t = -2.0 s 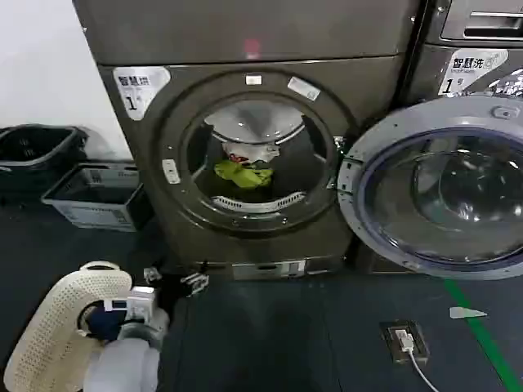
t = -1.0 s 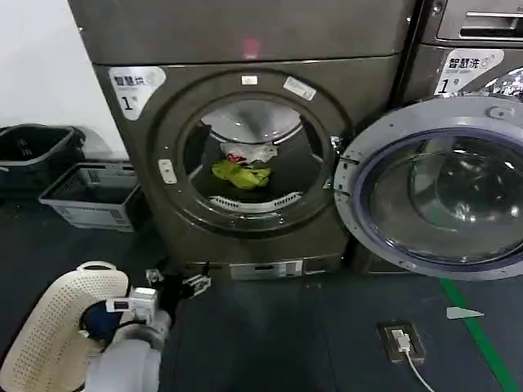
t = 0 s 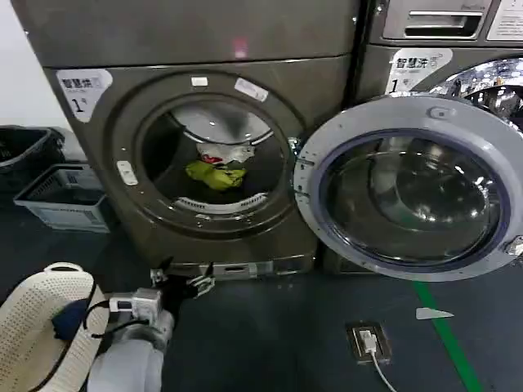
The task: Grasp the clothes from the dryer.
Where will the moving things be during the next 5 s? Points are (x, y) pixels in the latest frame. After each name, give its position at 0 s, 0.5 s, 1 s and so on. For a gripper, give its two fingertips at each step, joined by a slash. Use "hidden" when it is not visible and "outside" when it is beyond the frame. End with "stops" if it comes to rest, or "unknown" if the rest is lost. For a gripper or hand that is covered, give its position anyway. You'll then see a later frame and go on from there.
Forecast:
yellow-green garment: (215, 175) (210, 175) (206, 176) (204, 180) (202, 184) (200, 192) (199, 203) (197, 214) (195, 227) (196, 235) (196, 235)
robot's left gripper: (189, 265)/(220, 270) (190, 265)/(220, 269) (190, 264)/(220, 269) (190, 265)/(221, 269) (190, 265)/(221, 269) (190, 265)/(220, 269) (190, 265)/(221, 270) (190, 266)/(220, 271) (189, 267)/(220, 271) (182, 259)/(212, 262) (176, 228)/(204, 230)

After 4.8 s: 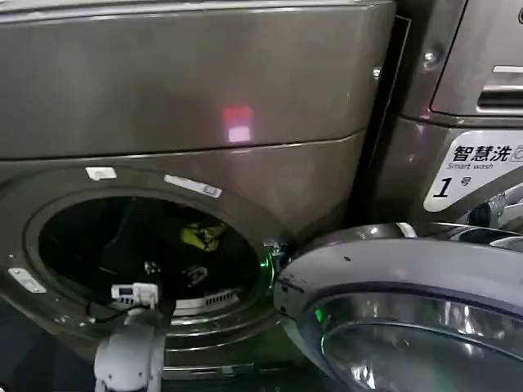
yellow-green garment: (196, 235) (196, 235) (196, 235) (196, 235) (196, 235) (196, 235) (197, 235) (197, 236) (198, 234) (181, 208) hidden
robot's left gripper: (177, 242)/(207, 244) (179, 216)/(205, 217) (188, 191)/(213, 193) (195, 174)/(216, 185) (209, 185)/(215, 207) (210, 209)/(209, 232) (204, 227)/(203, 248) (201, 247)/(201, 247) (205, 243)/(205, 243) (218, 202)/(218, 202) (209, 165)/(209, 165)

